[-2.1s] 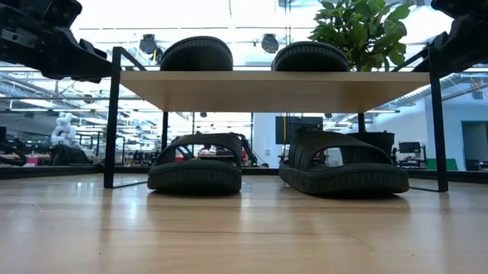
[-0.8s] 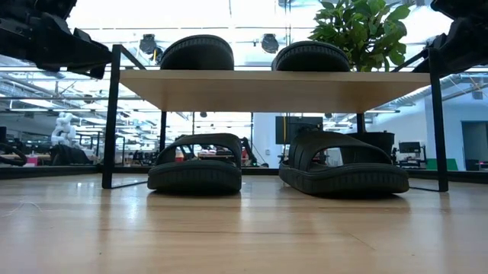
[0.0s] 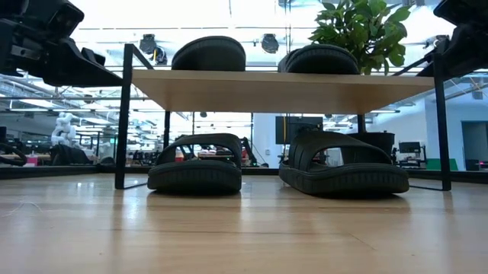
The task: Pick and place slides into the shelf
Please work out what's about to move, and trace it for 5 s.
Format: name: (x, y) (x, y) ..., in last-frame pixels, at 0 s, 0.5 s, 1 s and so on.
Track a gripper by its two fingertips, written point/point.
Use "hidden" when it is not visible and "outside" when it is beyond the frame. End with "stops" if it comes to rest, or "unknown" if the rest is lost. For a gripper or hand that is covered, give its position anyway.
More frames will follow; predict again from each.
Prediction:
robot's right gripper: (416, 83)/(416, 83) (423, 65)/(423, 65) (423, 69)/(423, 69) (415, 85)/(415, 85) (423, 73)/(423, 73) (419, 78)/(419, 78) (412, 71)/(412, 71) (411, 76)/(411, 76) (408, 78)/(408, 78) (401, 78)/(401, 78) (404, 68)/(404, 68)

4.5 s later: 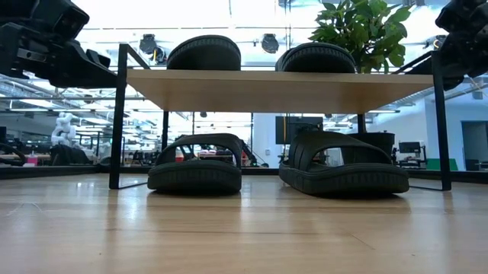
robot's left gripper: (126, 83)/(125, 83) (128, 85)/(128, 85) (130, 86)/(129, 86) (132, 96)/(132, 96) (136, 71)/(136, 71) (135, 63)/(135, 63) (143, 56)/(143, 56) (121, 52)/(121, 52) (104, 29)/(104, 29) (117, 58)/(117, 58) (117, 59)/(117, 59)
robot's right gripper: (401, 78)/(401, 78) (403, 66)/(403, 66) (400, 33)/(400, 33) outside (414, 5)/(414, 5) (418, 8)/(418, 8) (407, 15)/(407, 15) (404, 14)/(404, 14) (403, 29)/(403, 29) stops

